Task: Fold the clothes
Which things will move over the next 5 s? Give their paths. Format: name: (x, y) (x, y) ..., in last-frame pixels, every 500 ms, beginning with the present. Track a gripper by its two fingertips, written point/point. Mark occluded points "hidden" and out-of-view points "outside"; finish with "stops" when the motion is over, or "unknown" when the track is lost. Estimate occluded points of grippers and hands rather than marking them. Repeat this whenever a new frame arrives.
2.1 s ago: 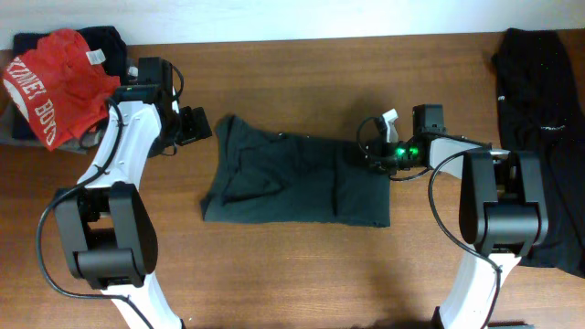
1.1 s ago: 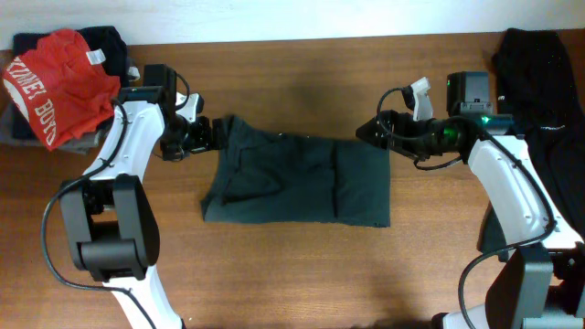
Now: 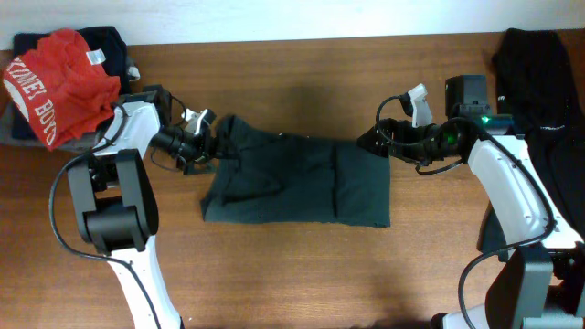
dark green Nike T-shirt: (296, 177) (303, 177) (306, 178) (281, 175) (256, 172) (249, 170) (270, 172) (284, 175) (291, 177) (295, 177) (300, 176)
robot's left gripper: (217, 169)/(241, 157) (243, 168)/(265, 159) (254, 170)/(254, 169) (238, 172)/(240, 171) (179, 155)/(181, 154) (203, 141)/(205, 141) (258, 147)/(260, 148) (282, 157)/(284, 157) (285, 158)/(287, 159) (304, 159)/(312, 162) (319, 167)/(329, 171)
robot's right gripper: (359, 142)/(386, 150) (359, 142)/(386, 150) (359, 143)/(387, 151) (364, 152)/(394, 160) (370, 155)/(403, 163) (373, 155)/(407, 163) (373, 159)/(408, 167) (371, 162)/(405, 171) (370, 156)/(404, 165) (362, 146)/(395, 156) (383, 137)/(415, 153)

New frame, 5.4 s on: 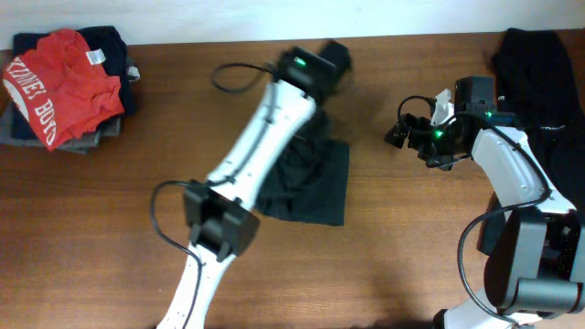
robot's left gripper: (271, 128)/(306, 141) (235, 130)/(269, 135) (262, 146)/(291, 152) (275, 152)/(278, 153) (279, 152)/(279, 152) (315, 171)/(315, 171) (319, 185)/(321, 186) (328, 187)/(343, 197) (300, 136)/(320, 145) (185, 98)/(228, 90) (164, 98)/(209, 89)
robot's right gripper: (387, 137)/(419, 154) (387, 139)/(419, 155) (387, 140)/(419, 155) (387, 140)/(419, 155) (386, 140)/(419, 155) (387, 139)/(419, 154) (388, 128)/(419, 144) (388, 124)/(419, 141) (385, 123)/(415, 139) (331, 101)/(370, 101) (302, 133)/(339, 127)

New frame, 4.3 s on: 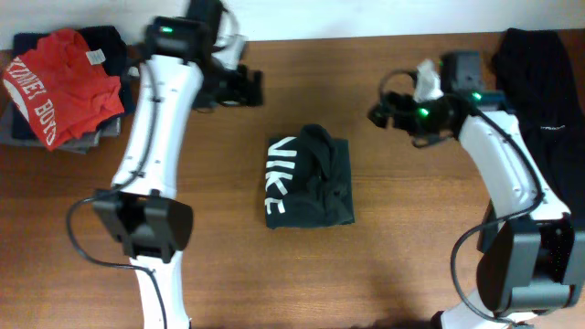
dark green Nike T-shirt: (309, 180) (309, 180) (309, 180) (309, 180) (309, 180) (313, 182) (318, 182) (319, 181) stops
robot's left gripper: (214, 102)/(257, 100) (166, 97)/(211, 87) (169, 110)/(212, 101) (171, 115)/(213, 106) stops
robot's right gripper: (366, 112)/(401, 121) (313, 120)/(351, 117) (287, 138)/(325, 129) (287, 145)/(323, 134) (303, 143)/(322, 137) (345, 134)/(345, 134) (365, 125)/(387, 123) (361, 137)/(377, 137) (312, 137)/(312, 137) (337, 176)/(339, 177) (356, 170)/(357, 171)

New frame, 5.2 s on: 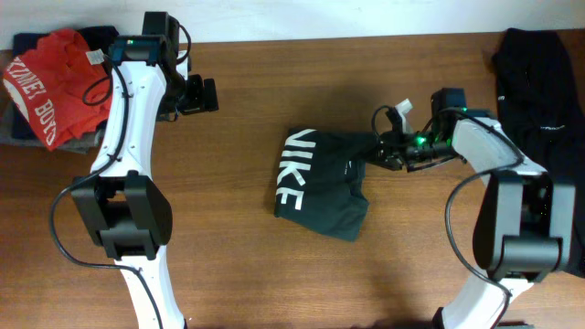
dark green Nike T-shirt: (324, 182) (324, 182) (324, 182) (324, 182) (324, 182) (324, 182) (324, 182) (329, 183) (332, 184) (335, 185) (343, 185)
robot's right gripper: (359, 155)/(361, 157) (351, 181)/(354, 183) (374, 195)/(374, 195) (369, 160)/(398, 170) (355, 179)/(376, 182) (350, 180)/(367, 179) (354, 182)/(357, 182) (363, 186)/(363, 186) (371, 184)/(396, 186) (358, 195)/(380, 189) (368, 194)/(374, 194)

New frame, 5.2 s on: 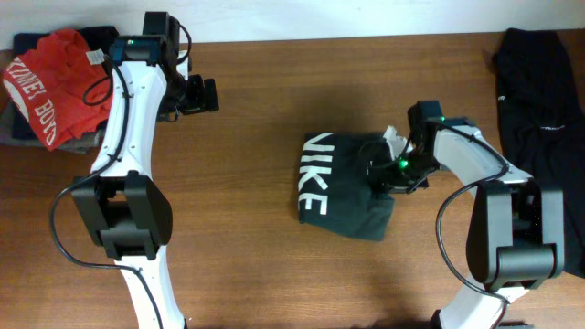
dark green Nike T-shirt: (347, 185) (356, 183) (356, 183) (358, 183) (363, 184) stops
robot's left gripper: (171, 116)/(213, 108) (171, 116)/(213, 108) (171, 116)/(213, 108) (171, 116)/(213, 108) (171, 116)/(213, 108) (176, 116)/(217, 107) (219, 131)/(253, 122) (284, 154)/(309, 149) (298, 157)/(323, 153) (320, 177)/(343, 171) (332, 180)/(342, 178)
robot's right gripper: (376, 191)/(381, 191) (395, 186)/(407, 188) (384, 159)/(384, 159) (378, 177)/(378, 177) (407, 174)/(408, 174) (379, 148)/(379, 148) (372, 146)/(390, 152) (377, 143)/(404, 152) stops

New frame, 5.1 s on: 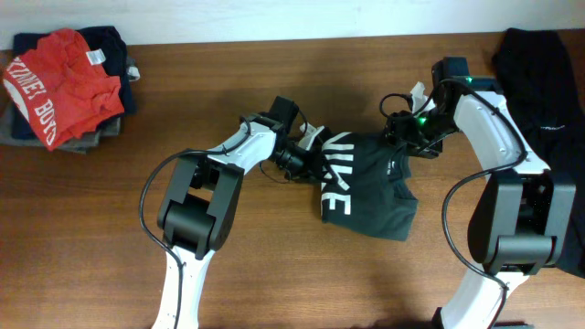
dark green Nike T-shirt: (367, 184) (328, 145) (251, 110) (213, 101) (214, 100) (220, 98) (222, 95) (202, 84) (159, 72) (125, 69) (108, 69)
robot's left gripper: (334, 179)/(338, 179) (298, 142)/(299, 142) (215, 123)/(215, 122) (172, 124)/(187, 94) (170, 120)/(185, 90) (191, 106)/(194, 101) (196, 97)/(197, 96) (176, 64)/(177, 63) (128, 41)/(129, 40) (88, 48)/(90, 47) (58, 42)/(60, 41)

